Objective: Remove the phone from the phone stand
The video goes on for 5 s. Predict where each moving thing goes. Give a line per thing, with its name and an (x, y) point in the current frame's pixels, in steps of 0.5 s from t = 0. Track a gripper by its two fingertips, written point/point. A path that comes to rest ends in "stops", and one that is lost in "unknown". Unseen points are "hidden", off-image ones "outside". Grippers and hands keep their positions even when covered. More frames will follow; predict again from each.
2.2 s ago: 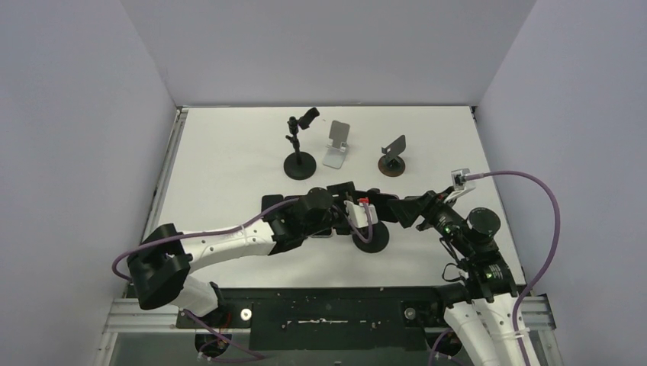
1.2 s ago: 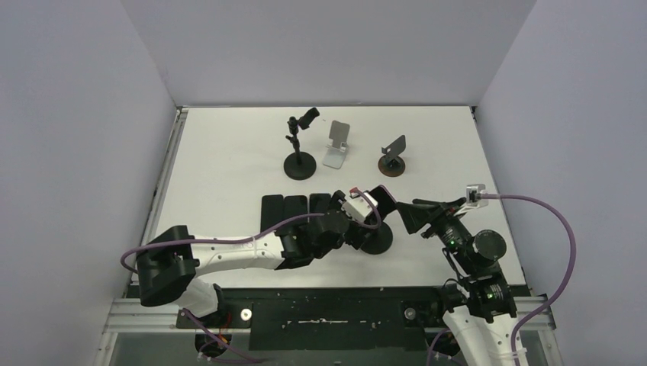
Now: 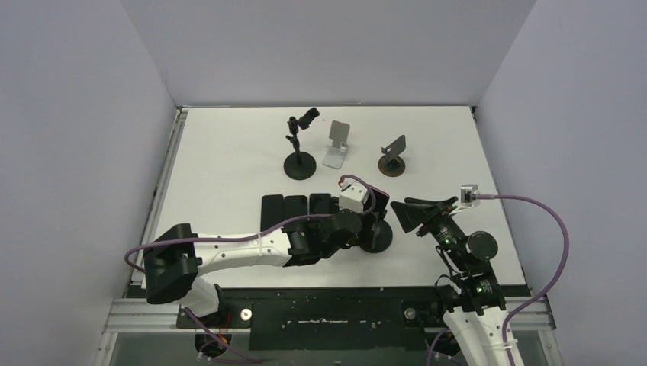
robot's left gripper: (355, 221)/(377, 229) (355, 222)/(376, 229) (359, 224)/(380, 231) (362, 226)/(383, 234) (360, 227)/(381, 235) (355, 228)/(376, 237) (353, 224)/(381, 236) (333, 220)/(359, 234) (303, 211)/(328, 228) (295, 210)/(321, 229) (290, 209)/(315, 229)
robot's right gripper: (393, 201)/(405, 198) (382, 197)/(392, 194) (381, 191)/(384, 191) (383, 191)/(385, 191) (383, 192)/(386, 192) (381, 195)/(386, 194) (378, 198)/(386, 197) (377, 195)/(386, 193) (376, 194)/(378, 193) (371, 194)/(372, 193) (364, 179)/(364, 178)

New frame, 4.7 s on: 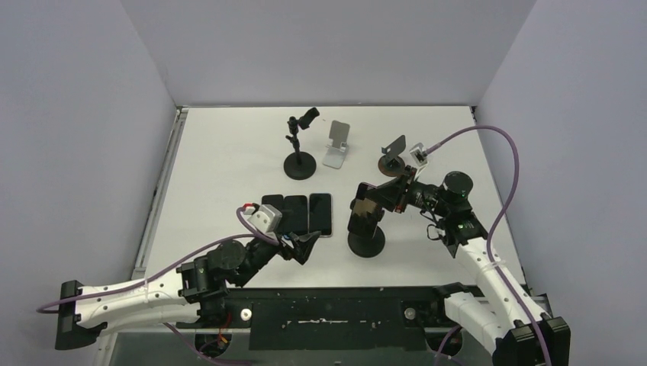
robot's left gripper: (294, 211)/(319, 230) (289, 211)/(314, 231) (289, 211)/(314, 232) (290, 211)/(315, 232) (300, 210)/(325, 230) (329, 194)/(342, 208) (340, 204)/(353, 219) (351, 203)/(362, 217) (362, 210)/(370, 223) (368, 216)/(373, 223) (372, 219)/(378, 226)
robot's right gripper: (367, 193)/(368, 192) (362, 175)/(363, 174) (362, 177)/(362, 176) (361, 180)/(369, 170) (384, 165)/(407, 156) (399, 175)/(423, 171) (394, 175)/(416, 171) (400, 168)/(426, 170) (397, 173)/(424, 175) (390, 170)/(420, 169) (372, 153)/(407, 152)

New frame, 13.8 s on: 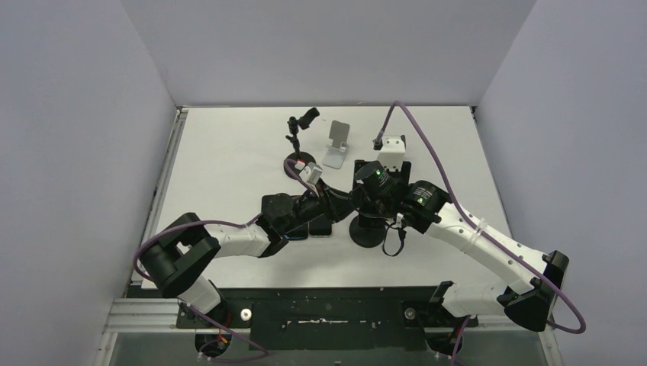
robot's left gripper: (359, 198)/(361, 201) (358, 197)/(359, 198) (356, 197)/(357, 198) (355, 194)/(356, 195) (340, 190)/(352, 200) (348, 193)/(358, 201) (355, 193)/(360, 197) (358, 193)/(358, 193) (342, 190)/(358, 203) (350, 198)/(355, 215) (341, 197)/(348, 220)

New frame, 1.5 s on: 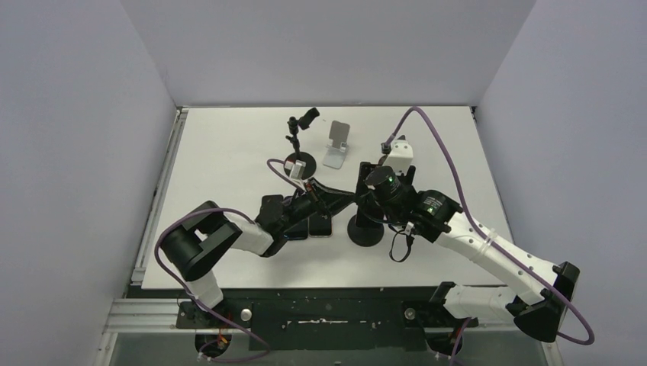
robot's left gripper: (355, 194)/(356, 195) (340, 190)/(352, 200) (348, 193)/(358, 201) (356, 193)/(360, 197) (358, 193)/(358, 193) (342, 190)/(358, 203) (350, 198)/(355, 215) (341, 197)/(348, 220) (349, 198)/(354, 219) (354, 195)/(357, 210) (358, 200)/(358, 209)

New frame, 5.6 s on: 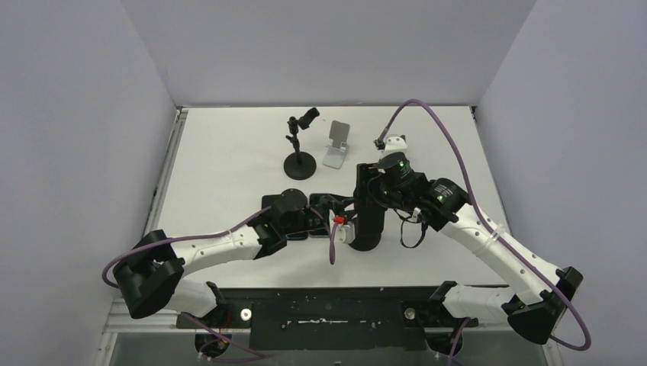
robot's left gripper: (359, 202)/(359, 208) (358, 204)/(359, 210) (355, 205)/(357, 210) (349, 195)/(355, 212) (316, 188)/(336, 216) (339, 195)/(356, 210) (348, 199)/(355, 209) (355, 205)/(358, 211) stops

